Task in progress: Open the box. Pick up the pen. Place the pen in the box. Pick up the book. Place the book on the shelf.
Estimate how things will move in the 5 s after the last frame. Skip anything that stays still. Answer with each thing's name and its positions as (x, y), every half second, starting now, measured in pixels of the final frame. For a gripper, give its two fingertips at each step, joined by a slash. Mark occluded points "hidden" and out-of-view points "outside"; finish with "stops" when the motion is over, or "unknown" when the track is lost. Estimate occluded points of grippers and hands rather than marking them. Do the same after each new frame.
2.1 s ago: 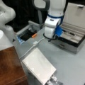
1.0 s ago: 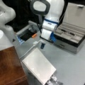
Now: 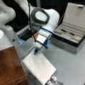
white spiral notebook: (39, 66) (39, 66) (39, 66) (39, 66) (39, 66) (40, 66) (41, 66) (43, 65) (45, 63) (47, 59) (46, 52)
gripper: (35, 54)/(37, 54) (35, 53)/(36, 54) (36, 52)/(36, 53) (37, 52)/(37, 53) (37, 52)/(37, 53) (39, 53)/(39, 53) (40, 53)/(40, 53) (41, 53)/(41, 53) (44, 49)/(44, 49) (48, 44)/(47, 45) (47, 37)/(47, 37)

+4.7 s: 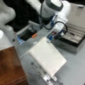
white spiral notebook: (48, 57) (45, 49) (39, 43) (29, 38) (19, 37) (12, 40) (8, 47) (5, 51) (4, 52) (4, 54) (5, 55)
gripper: (48, 42)/(48, 42) (47, 34)/(46, 34) (43, 28)/(43, 28) (36, 23)/(36, 23) (26, 21)/(26, 21) (18, 24)/(18, 24) (12, 31)/(12, 31) (5, 36)/(5, 36) (2, 36)/(2, 36) (2, 35)/(3, 36) (12, 29)/(12, 31)

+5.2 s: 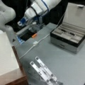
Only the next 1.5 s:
gripper: (19, 24)/(19, 27) (32, 22)/(33, 23) (45, 30)/(49, 27) (49, 34)/(54, 28)

